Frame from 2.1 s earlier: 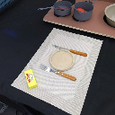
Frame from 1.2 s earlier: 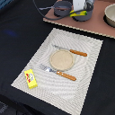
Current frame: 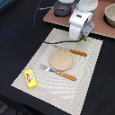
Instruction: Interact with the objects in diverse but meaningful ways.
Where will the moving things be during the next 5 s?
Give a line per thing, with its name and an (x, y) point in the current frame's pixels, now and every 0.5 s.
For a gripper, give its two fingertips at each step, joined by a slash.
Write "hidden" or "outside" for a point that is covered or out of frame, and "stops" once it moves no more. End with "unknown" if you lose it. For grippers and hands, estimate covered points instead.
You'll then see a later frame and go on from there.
yellow toy banana: (79, 36) (77, 40) (77, 40) (77, 40) (77, 40) hidden (77, 40) stops
gripper: (80, 35)/(82, 33) (78, 41)/(81, 37) (85, 38)/(92, 28) (88, 33)/(96, 23) (80, 43)/(91, 32) (66, 56)/(80, 45) (52, 67)/(69, 56) (38, 72)/(56, 64) (27, 76)/(46, 70) (20, 79)/(38, 75) (19, 80)/(35, 76)

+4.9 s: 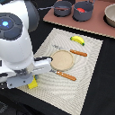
yellow toy butter box: (31, 79) (28, 79) (28, 80) (28, 78) (32, 63) (48, 51) (63, 37) (72, 26) (77, 17) (73, 20) (68, 25)
gripper: (18, 80)/(36, 76) (24, 79)/(31, 77) (24, 80)/(31, 78) (23, 79)/(32, 77) (25, 63)/(35, 62) (43, 49)/(51, 47) (59, 36)/(66, 33) (70, 24)/(76, 21) (76, 14)/(81, 12) (72, 16)/(77, 13) (66, 24)/(71, 21)

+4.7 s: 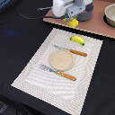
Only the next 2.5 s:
yellow toy butter box: (71, 21) (66, 28) (62, 34) (60, 37) stops
gripper: (70, 19)/(75, 17) (65, 27)/(70, 24) (60, 35)/(65, 32) (59, 36)/(63, 34) (58, 30)/(69, 24) (59, 19)/(72, 12)

